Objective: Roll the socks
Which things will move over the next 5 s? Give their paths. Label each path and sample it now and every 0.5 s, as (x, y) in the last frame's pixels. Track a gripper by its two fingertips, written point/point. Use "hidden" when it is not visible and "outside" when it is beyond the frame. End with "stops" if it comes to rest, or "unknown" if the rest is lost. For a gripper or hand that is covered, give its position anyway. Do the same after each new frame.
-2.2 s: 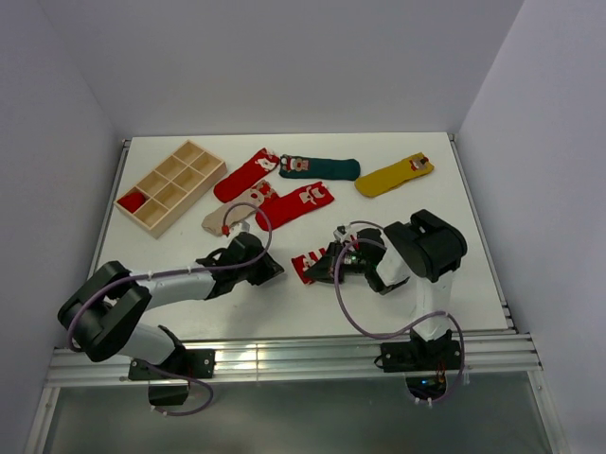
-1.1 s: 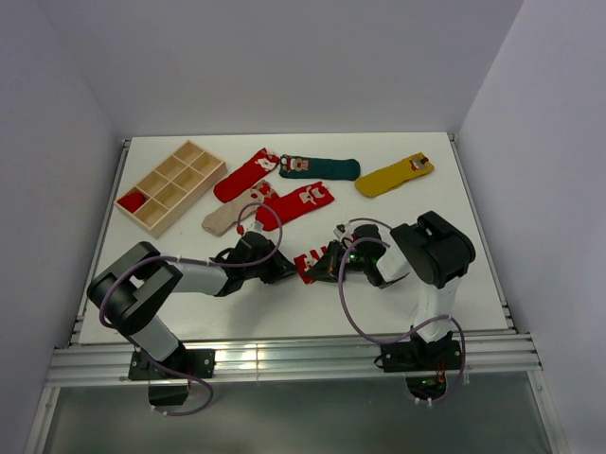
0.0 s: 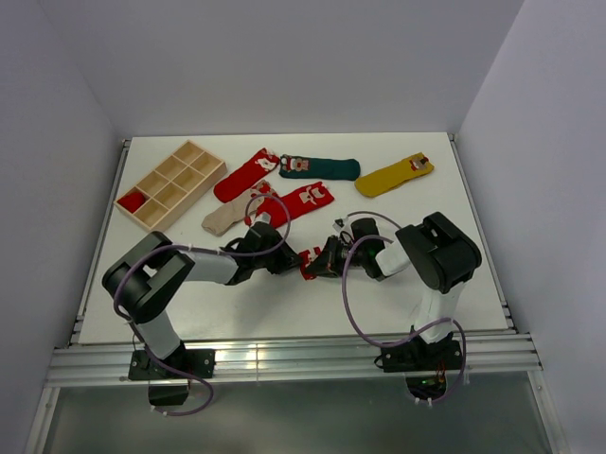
red and white striped sock: (336, 254) (341, 253) (342, 251) (342, 250) (342, 250) (341, 250) (338, 248) (329, 243) stops
robot's left gripper: (299, 262)/(302, 260) (301, 257)/(301, 257) (301, 257)/(301, 257) (300, 257)/(300, 257) (300, 258)/(300, 258) (300, 258)/(300, 258) (297, 259)/(297, 259) (275, 275)/(285, 269) (286, 265)/(297, 257) (291, 260)/(298, 255) (295, 257)/(302, 252)
robot's right gripper: (305, 272)/(305, 272) (305, 267)/(310, 268) (307, 269)/(317, 266) (310, 267)/(315, 266) (312, 263)/(318, 262) (305, 268)/(314, 265) (310, 268)/(310, 268) stops

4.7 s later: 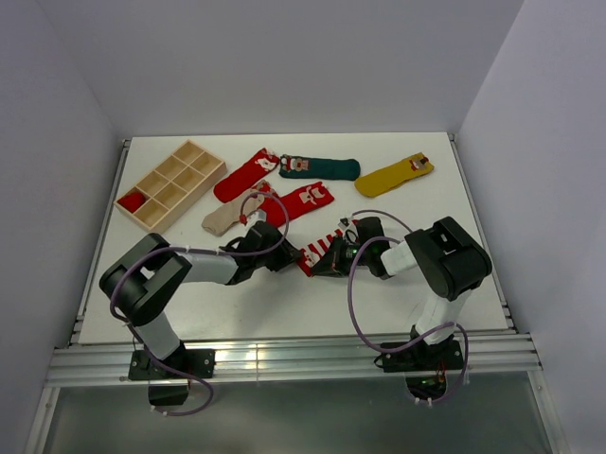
robot's right gripper: (311, 271)/(311, 271) (311, 271)/(311, 271) (313, 270)/(313, 270) (308, 263)/(315, 260) (297, 278)/(303, 272) (290, 272)/(295, 267) (296, 272)/(301, 268) (297, 270)/(304, 265) (299, 266)/(306, 261) (297, 266)/(302, 262) (297, 269)/(303, 266)

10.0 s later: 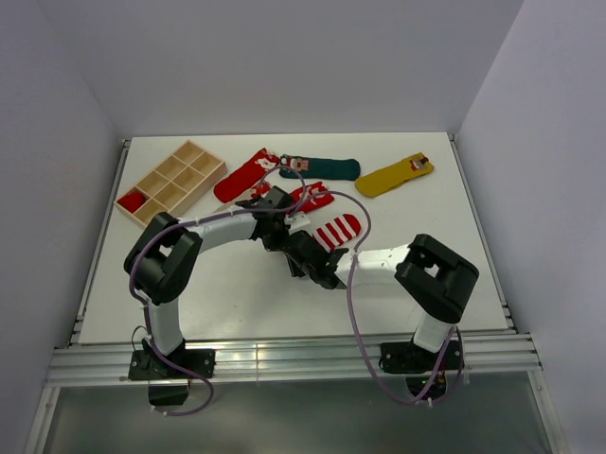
red and white striped sock: (325, 237) (318, 233) (315, 237) (314, 249) (317, 250) (318, 250) stops
robot's left gripper: (286, 249)/(286, 249) (281, 246)/(281, 246) (264, 242)/(277, 237) (258, 257)/(273, 248) (272, 265)/(285, 256) (276, 267)/(287, 260) (285, 263)/(291, 259) (291, 260)/(293, 259) (286, 260)/(289, 259) stops
robot's right gripper: (293, 264)/(300, 261) (294, 261)/(294, 261) (297, 267)/(297, 267) (300, 275)/(300, 275) (299, 274)/(299, 274) (299, 272)/(299, 272) (299, 271)/(299, 271) (304, 266)/(306, 267) (295, 268)/(305, 262) (289, 277)/(299, 269) (292, 271)/(292, 271)

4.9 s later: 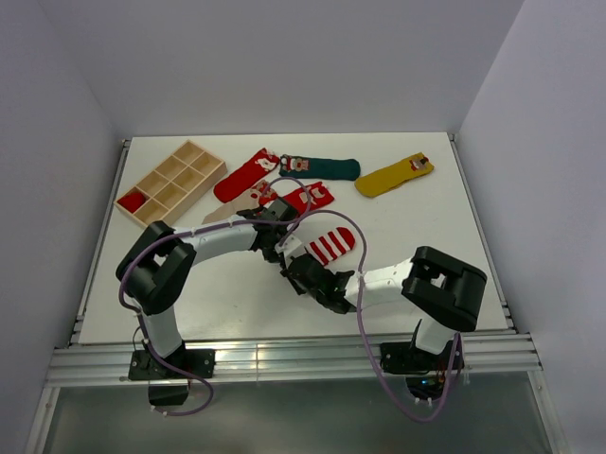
red and white striped sock: (322, 250) (322, 251) (320, 257) (319, 259) (320, 259) (321, 259) (321, 259) (319, 257) (316, 256) stops
robot's left gripper: (285, 261)/(288, 260) (265, 260)/(288, 250) (262, 263)/(280, 248) (275, 273)/(292, 260) (284, 271)/(297, 260) (287, 271)/(301, 260) (285, 273)/(296, 264) (295, 267)/(296, 266) (284, 259)/(286, 259) stops
robot's right gripper: (291, 272)/(293, 271) (296, 268)/(296, 268) (298, 272)/(298, 272) (301, 278)/(301, 278) (302, 277)/(302, 277) (303, 277)/(303, 277) (304, 278)/(304, 278) (304, 277)/(304, 277) (315, 260)/(320, 262) (314, 250)/(319, 251) (308, 252)/(318, 250)

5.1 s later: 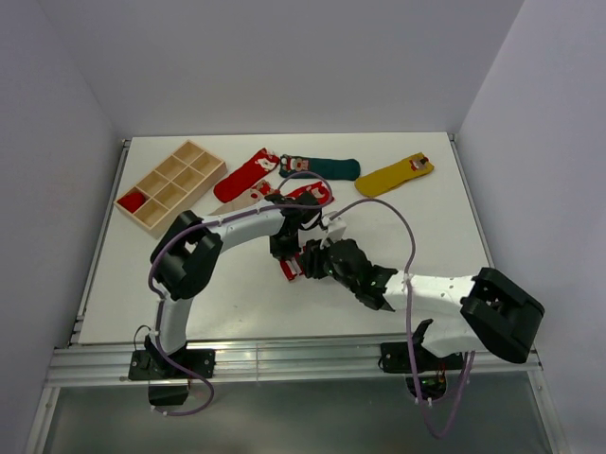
red and white striped sock: (312, 258) (315, 256) (316, 256) (316, 254) (315, 252) (315, 257) (318, 258) (321, 257) (323, 256) (325, 256) (315, 252)
robot's left gripper: (281, 259)/(283, 259) (281, 260)/(283, 260) (281, 260)/(283, 260) (281, 260)/(283, 260) (276, 261)/(284, 259) (257, 258)/(279, 241) (265, 262)/(281, 245) (281, 275)/(297, 260) (293, 271)/(304, 260) (302, 264)/(302, 264) (291, 259)/(291, 259)
robot's right gripper: (298, 257)/(309, 253) (281, 280)/(292, 271) (277, 275)/(289, 266) (283, 274)/(293, 268) (289, 271)/(289, 271) (295, 277)/(295, 277) (304, 275)/(305, 275) (309, 275)/(309, 275) (311, 275)/(311, 275) (312, 274)/(313, 274) (310, 269)/(317, 270)

